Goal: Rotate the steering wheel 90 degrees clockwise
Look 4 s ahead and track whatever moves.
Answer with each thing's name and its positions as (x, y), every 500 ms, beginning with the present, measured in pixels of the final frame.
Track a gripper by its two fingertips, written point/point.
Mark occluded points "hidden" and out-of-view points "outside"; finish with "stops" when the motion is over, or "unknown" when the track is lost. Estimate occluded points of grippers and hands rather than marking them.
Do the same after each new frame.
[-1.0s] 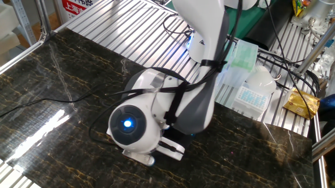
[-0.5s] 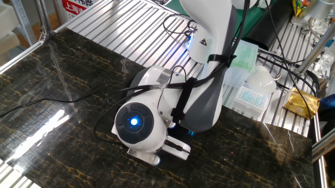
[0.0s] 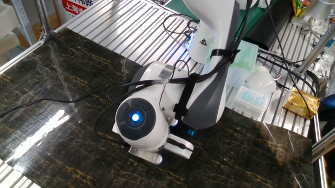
gripper: (161, 142)/(161, 142) (164, 142)/(164, 142) (165, 138)/(165, 138) (164, 124)/(164, 124) (162, 108)/(162, 108) (160, 104)/(160, 104) (158, 99)/(158, 99) (155, 99)/(155, 99) (155, 99)/(155, 99)

